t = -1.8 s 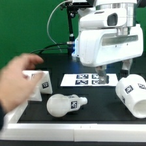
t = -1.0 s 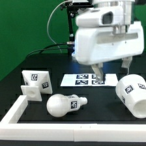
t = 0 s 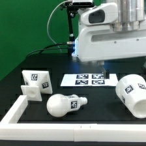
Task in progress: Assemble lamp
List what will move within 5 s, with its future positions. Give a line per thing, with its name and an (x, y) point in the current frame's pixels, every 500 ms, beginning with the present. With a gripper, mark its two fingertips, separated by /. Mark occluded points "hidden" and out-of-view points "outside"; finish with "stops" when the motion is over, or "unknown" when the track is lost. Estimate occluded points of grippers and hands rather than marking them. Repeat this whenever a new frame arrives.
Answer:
white lamp shade: (133, 95) (133, 95) (133, 95) (133, 95) (133, 95) (133, 95) (133, 95) (133, 95) (133, 94) (132, 93) (131, 91)
gripper: (109, 77)/(140, 75) (112, 82)/(144, 80) (110, 85)/(141, 83) (107, 82)/(136, 81) (109, 83)/(139, 83) (111, 83)/(141, 83) (120, 95)/outside (115, 107)/(145, 104) (110, 108)/(139, 106) (108, 100)/(136, 98) (107, 98)/(134, 98)

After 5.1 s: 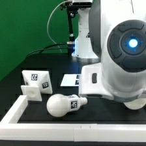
white lamp shade: (131, 91) (130, 91) (129, 90) (128, 89) (128, 84) (131, 74) (135, 73) (135, 74) (135, 71) (138, 67) (133, 71)
gripper: (106, 96)/(133, 97) (103, 95)/(129, 96) (103, 93)/(128, 95) (110, 94)/(121, 95) (116, 93)/(118, 93) (119, 66)/(121, 66) (124, 72)/(126, 72) (121, 62)/(123, 62) (122, 57)/(124, 57) (128, 55)/(130, 55) (124, 59)/(126, 59)

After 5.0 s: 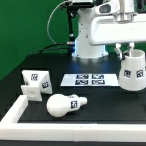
white lamp shade: (133, 71) (118, 83) (114, 85) stops
gripper: (124, 59)/(126, 59) (110, 70)/(112, 70) (105, 72)/(107, 72) (88, 54)/(109, 54) (80, 47)/(105, 46) (50, 54)/(75, 52) (47, 56)/(72, 53) (16, 63)/(42, 61) (10, 68)/(36, 66) (11, 72)/(35, 68) (16, 83)/(38, 81)

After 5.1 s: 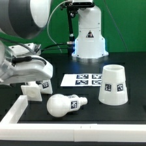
white square lamp base: (36, 85) (36, 85) (36, 85) (36, 85) (36, 85) (37, 81) (40, 73) (48, 68) (63, 68) (87, 71) (112, 76)
white light bulb: (65, 105) (65, 105) (65, 105) (66, 105) (68, 106) (73, 109) (80, 111) (84, 113) (85, 113) (83, 113) (78, 111)
gripper: (15, 84)/(38, 82) (18, 82)/(40, 81) (21, 84)/(42, 84) (19, 88)/(39, 88) (22, 92)/(39, 92) (23, 92)/(38, 92) (25, 76)/(41, 76) (25, 73)/(43, 73) (48, 58)/(72, 59) (53, 61)/(79, 62) (103, 65)/(130, 65)

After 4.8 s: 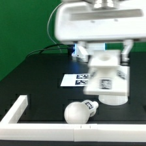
white square lamp base: (107, 74) (120, 79) (139, 96) (138, 100) (138, 105) (138, 110) (138, 112) stops
white light bulb: (80, 112) (74, 110) (70, 108) (67, 106) (65, 105) (63, 103) (62, 102) (61, 101) stops
gripper: (94, 63)/(121, 63) (106, 67)/(133, 67) (130, 84)/outside (131, 90)/outside (127, 97)/outside (129, 101)/outside (128, 102)/outside (125, 102)/outside (127, 85)/outside (122, 82)/outside (119, 86)/outside

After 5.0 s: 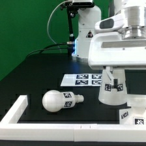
white square lamp base: (138, 113) (138, 113) (138, 113) (138, 113) (138, 113) (138, 113) (138, 113) (140, 114) stops
gripper: (119, 86)/outside (129, 86)/outside (126, 86)/outside (123, 89)/outside (122, 100)/outside (125, 103)/outside (127, 104)/outside (133, 107)/outside (128, 107)/outside (97, 86)/(131, 86) (92, 81)/(125, 85)

